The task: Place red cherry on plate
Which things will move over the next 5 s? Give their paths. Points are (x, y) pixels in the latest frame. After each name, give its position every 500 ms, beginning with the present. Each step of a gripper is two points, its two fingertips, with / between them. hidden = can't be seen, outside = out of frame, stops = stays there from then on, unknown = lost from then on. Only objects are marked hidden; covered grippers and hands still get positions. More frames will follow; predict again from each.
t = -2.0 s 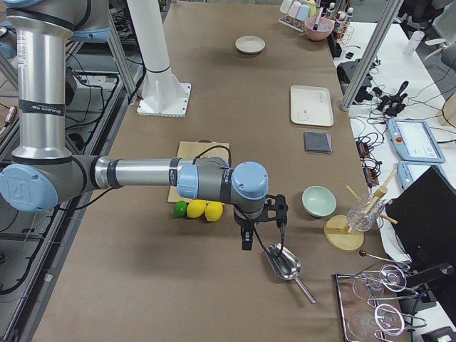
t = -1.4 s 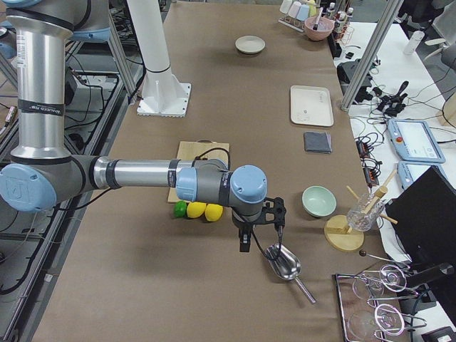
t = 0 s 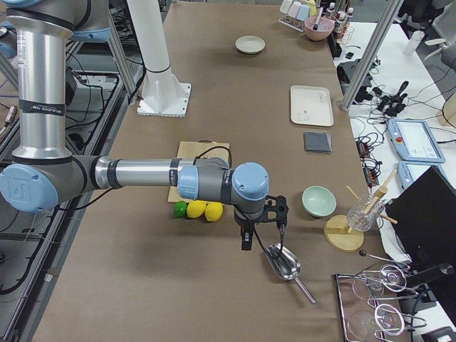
cream round plate: (250, 44) (250, 44) (250, 44) (250, 44) (250, 44) (250, 44) (249, 44) (248, 45) (248, 45) (260, 44) (263, 57)
robot's left gripper: outside outside outside/(266, 3) (264, 23)/(263, 28) (257, 30)/(254, 34) (252, 33)/(250, 37) (251, 36)/(248, 40) (250, 39)/(249, 40) (248, 39)/(248, 39) (260, 36)/(260, 36) (266, 52)/(266, 52)

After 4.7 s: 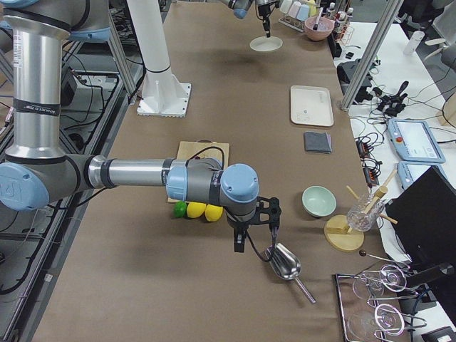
cream round plate: (266, 43) (260, 68) (251, 87) (244, 96) (243, 98) stops
robot's left gripper: (266, 40)/(266, 40) (263, 61)/(262, 61) (249, 81)/(249, 81) (242, 87)/(242, 88) (241, 88)/(241, 88) (248, 79)/(248, 84) (258, 69)/(258, 75) (264, 61)/(265, 68) (266, 58)/(266, 65) stops
robot's right gripper: (242, 218)/(241, 245) (243, 212)/(242, 239) (243, 210)/(243, 237) (254, 185)/(254, 210) (268, 140)/(266, 160) (263, 120)/(261, 137) (242, 128)/(239, 145) (225, 139)/(222, 156) (213, 146)/(210, 161) (208, 149)/(205, 163) (207, 155)/(206, 159)

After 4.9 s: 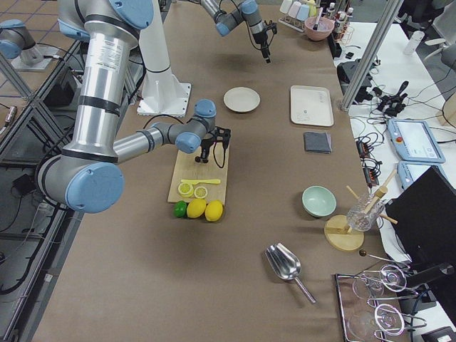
pair of dark red cherries: (202, 160) (211, 146) (220, 133) (236, 115) (243, 104) stops
robot's left gripper: (267, 57)/(267, 64) (267, 57)/(267, 63) (270, 48)/(269, 56) (269, 37)/(268, 46) (268, 28)/(267, 37) (268, 27)/(267, 36) (268, 27)/(267, 36) (267, 24)/(266, 33) (266, 13)/(264, 20) outside outside
robot's right gripper: (207, 154)/(206, 161) (208, 154)/(208, 154) (221, 135)/(221, 136) (242, 110)/(242, 110) (249, 96)/(249, 96) (245, 95)/(245, 95) (246, 88)/(246, 95) (250, 87)/(248, 99) (260, 114)/(260, 128) (258, 168)/(261, 187) (246, 203)/(247, 227)

